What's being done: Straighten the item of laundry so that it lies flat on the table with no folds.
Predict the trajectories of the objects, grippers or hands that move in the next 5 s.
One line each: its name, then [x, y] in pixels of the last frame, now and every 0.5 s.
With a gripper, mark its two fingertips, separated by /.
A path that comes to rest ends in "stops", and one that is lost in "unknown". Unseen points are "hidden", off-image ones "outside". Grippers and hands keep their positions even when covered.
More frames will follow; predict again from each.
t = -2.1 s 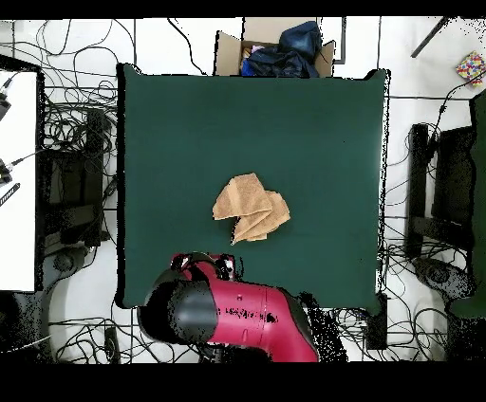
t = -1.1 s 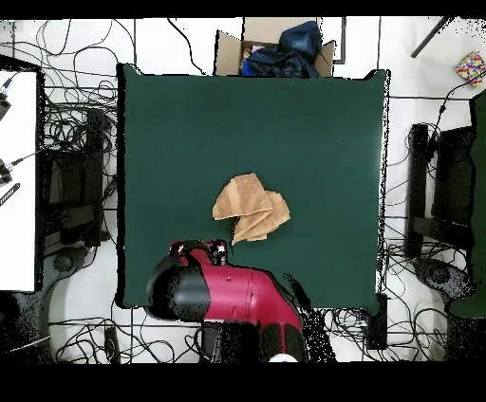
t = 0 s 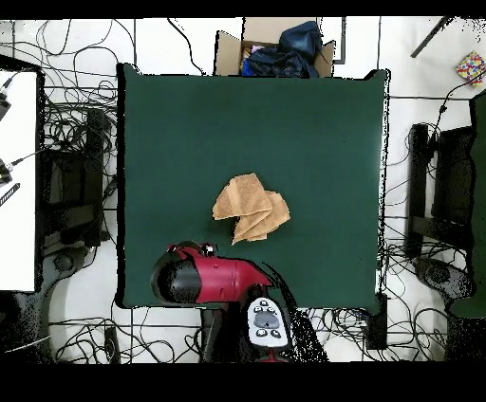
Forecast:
gripper: [190, 247]/[204, 246] [185, 249]/[199, 247] [186, 233]/[200, 230] [188, 225]/[202, 224] [194, 223]/[208, 221] [197, 220]/[211, 219] [197, 221]/[211, 219] [197, 223]/[211, 222] [197, 235]/[211, 233] [196, 246]/[210, 244] [197, 249]/[210, 247]

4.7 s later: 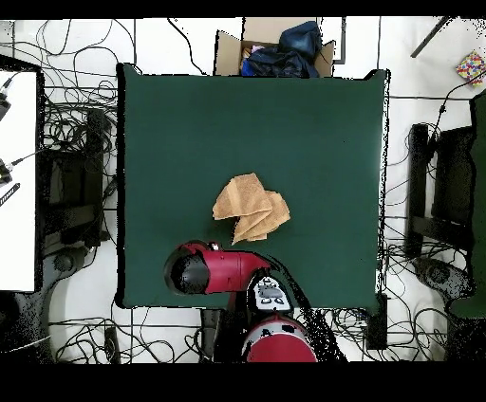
gripper: [196, 248]/[209, 246] [199, 248]/[212, 246] [211, 242]/[225, 241] [214, 241]/[227, 239] [213, 251]/[226, 248] [219, 260]/[232, 257] [216, 265]/[229, 262] [208, 266]/[221, 263] [209, 266]/[222, 262] [218, 260]/[231, 257] [211, 259]/[224, 256]

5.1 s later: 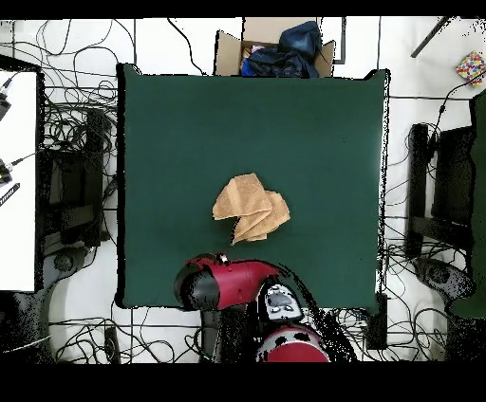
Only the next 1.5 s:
gripper: [206, 261]/[219, 257] [188, 270]/[200, 264] [184, 268]/[196, 262] [182, 264]/[194, 259]

